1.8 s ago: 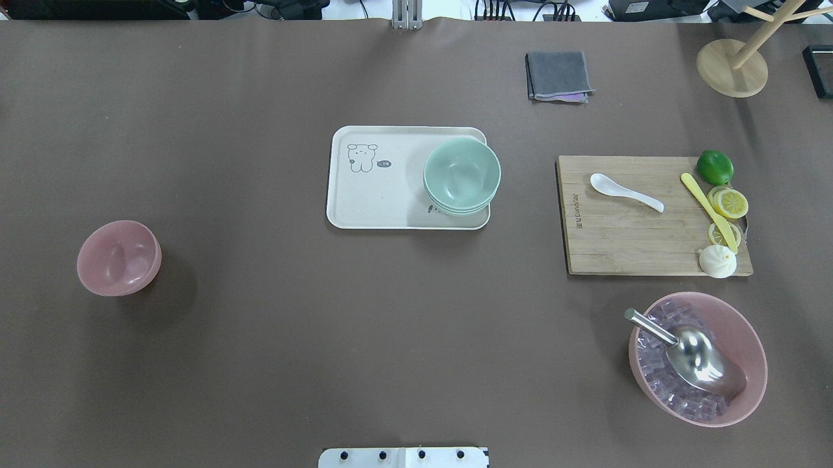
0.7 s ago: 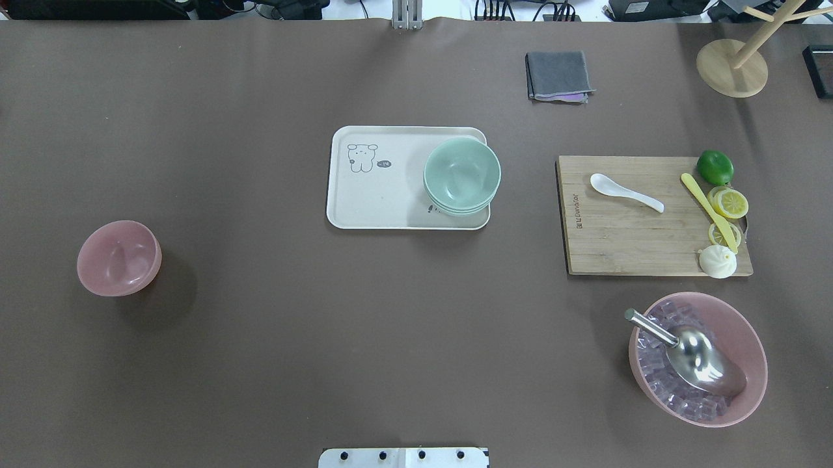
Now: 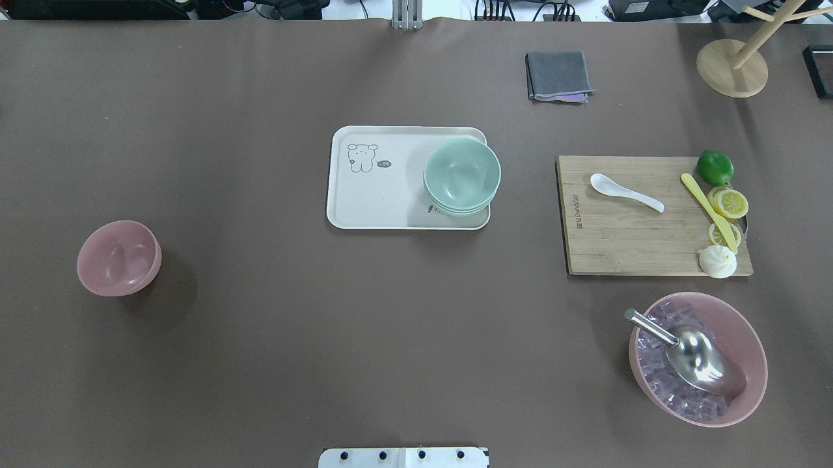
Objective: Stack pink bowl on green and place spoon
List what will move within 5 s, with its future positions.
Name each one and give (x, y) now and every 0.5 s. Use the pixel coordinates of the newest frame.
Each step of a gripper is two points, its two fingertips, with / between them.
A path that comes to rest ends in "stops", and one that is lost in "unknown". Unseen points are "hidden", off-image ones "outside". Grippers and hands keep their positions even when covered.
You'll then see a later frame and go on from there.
small pink bowl: (118, 259) (118, 259) (118, 259) (118, 259) (120, 259) (125, 261) (167, 229) (273, 180) (385, 166) (440, 149) (451, 158)
robot's left gripper: outside outside/(25, 177) (30, 228)/(76, 234) (64, 250)/(101, 257) (83, 254)/(97, 257) (93, 254)/(94, 254) (134, 224)/(135, 225) (227, 170)/(229, 170) (352, 174)/(353, 174) (402, 157)/(404, 156) (415, 171)/(416, 171)
robot's right gripper: outside (809, 190)/outside (756, 200)/(811, 199) (752, 202)/(807, 200) stops

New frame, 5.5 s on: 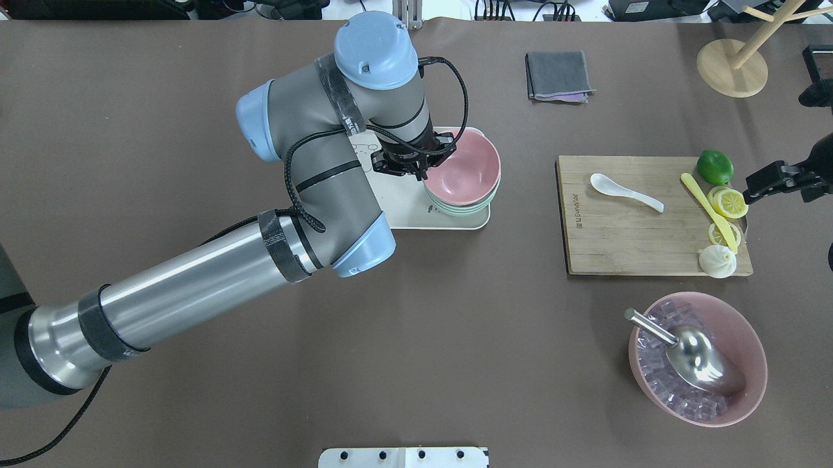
robot's left gripper: (420, 174)/(422, 174) (421, 172)/(423, 172) (424, 179)/(425, 179) (424, 180)/(425, 180) (423, 178)/(424, 178) (421, 178)/(425, 177) (402, 171)/(431, 166) (283, 148)/(331, 144) (85, 120)/(129, 133) outside outside
robot's right gripper: (747, 199)/(801, 197) (747, 199)/(801, 196) (747, 199)/(802, 197) (747, 199)/(802, 197) (747, 199)/(801, 197) (747, 199)/(801, 197) (744, 198)/(798, 196) (717, 197)/(769, 192) (685, 194)/(733, 175) (661, 187)/(697, 155) (632, 187)/(657, 154)

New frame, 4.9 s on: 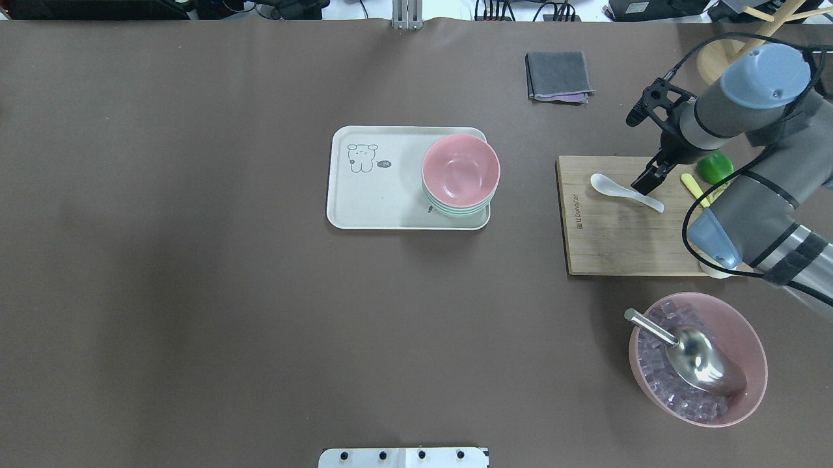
white soup spoon: (625, 191) (625, 191) (625, 191) (625, 191) (626, 190) (627, 185) (587, 185) (528, 188) (470, 191) (454, 189) (455, 191)
robot's right gripper: (637, 186)/(663, 152) (628, 196)/(647, 169) (632, 201)/(649, 176) (631, 203)/(644, 183) (632, 202)/(642, 187) (634, 194)/(635, 192) (622, 179)/(625, 177) (543, 184)/(547, 183) (466, 186)/(470, 186) (455, 188)/(459, 188) (457, 189)/(461, 189)

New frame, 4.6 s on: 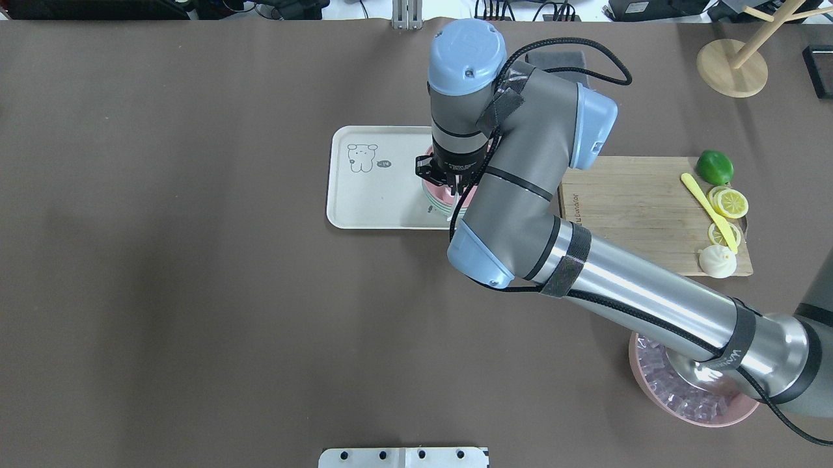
robot's right gripper: (456, 189)/(460, 189) (458, 187)/(462, 187) (447, 176)/(491, 171) (492, 156)/(541, 151) (569, 120)/(618, 119) (682, 107)/(732, 103) outside outside outside outside outside

